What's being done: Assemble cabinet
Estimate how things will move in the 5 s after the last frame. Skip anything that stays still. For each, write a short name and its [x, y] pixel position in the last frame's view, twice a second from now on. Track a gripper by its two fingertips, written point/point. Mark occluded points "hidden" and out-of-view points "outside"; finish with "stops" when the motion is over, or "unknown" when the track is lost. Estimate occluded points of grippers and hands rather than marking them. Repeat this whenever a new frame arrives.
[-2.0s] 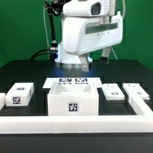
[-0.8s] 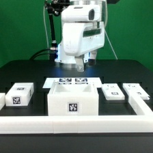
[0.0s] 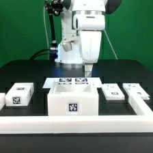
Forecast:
white cabinet body: [73, 100] [73, 100] [73, 100] [74, 99] [78, 101] [82, 102] [87, 104] [109, 105] [115, 106] stops
gripper: [87, 76]/[85, 72] [86, 84]/[86, 78] [83, 92]/[83, 85] [83, 92]/[83, 88] [83, 90]/[83, 90] [83, 90]/[83, 90] [95, 95]/[95, 95] [112, 97]/[112, 96] [119, 97]/[119, 97] [119, 98]/[118, 96] [121, 102]/[116, 93]

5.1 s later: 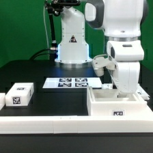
gripper: [121, 102]/[116, 93] [120, 99]/[115, 89] [110, 80]/[107, 73] [112, 83]/[109, 76] [119, 82]/[116, 75] [136, 74]/[131, 69] [137, 77]/[133, 71] [141, 85]/[137, 77] [138, 87]/[132, 80] [136, 91]/[131, 83] [135, 90]/[132, 86]

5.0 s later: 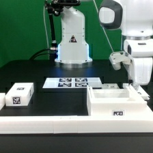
white cabinet door: [136, 91] [136, 91] [136, 88] [132, 81] [122, 75] [118, 76] [118, 79] [116, 79] [115, 77] [114, 78] [115, 80]
gripper: [135, 90]/[132, 86] [134, 88]/[134, 88] [134, 88]/[134, 87] [128, 73]/[128, 73] [119, 71]/[118, 70] [116, 73]/[115, 73] [116, 77]/[116, 76] [115, 76]/[114, 76] [113, 73]/[113, 72] [113, 74]/[113, 74] [113, 76]/[113, 76]

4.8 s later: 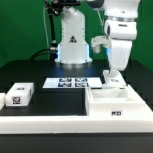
white cabinet door: [114, 79] [116, 81] [117, 83] [119, 87] [121, 90] [122, 93] [124, 95] stops
gripper: [112, 75]/[112, 75] [115, 78]/[115, 77] [115, 78]/[115, 78] [118, 84]/[118, 83] [119, 85]/[118, 84] [121, 90]/[121, 89] [121, 92]/[121, 91] [123, 90]/[120, 85] [122, 79]/[117, 71] [119, 77]/[114, 70] [114, 77]/[110, 71]

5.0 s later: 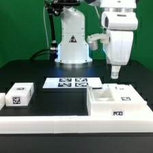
white cabinet door: [113, 92] [113, 92] [113, 92] [113, 92] [113, 92] [113, 92] [113, 92] [113, 92] [113, 92] [107, 83] [101, 77]
gripper: [114, 77]/[110, 71] [116, 80]/[114, 74] [118, 82]/[115, 75] [115, 86]/[113, 78] [119, 89]/[116, 82] [117, 91]/[114, 84] [116, 92]/[114, 86] [115, 89]/[114, 88] [115, 89]/[114, 88] [110, 81]/[110, 81] [103, 75]/[103, 74]

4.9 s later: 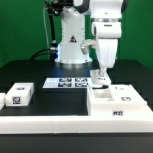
white cabinet door: [101, 77] [101, 78] [99, 78] [97, 77] [96, 78] [96, 79] [96, 81] [97, 81] [98, 81] [99, 83] [100, 86]
gripper: [103, 75]/[103, 74] [103, 75]/[102, 75] [100, 76]/[100, 76] [96, 77]/[96, 76] [97, 75]/[97, 75] [98, 75]/[98, 75] [97, 78]/[97, 77] [99, 78]/[98, 77] [100, 78]/[100, 77] [100, 81]/[100, 80] [100, 82]/[100, 81]

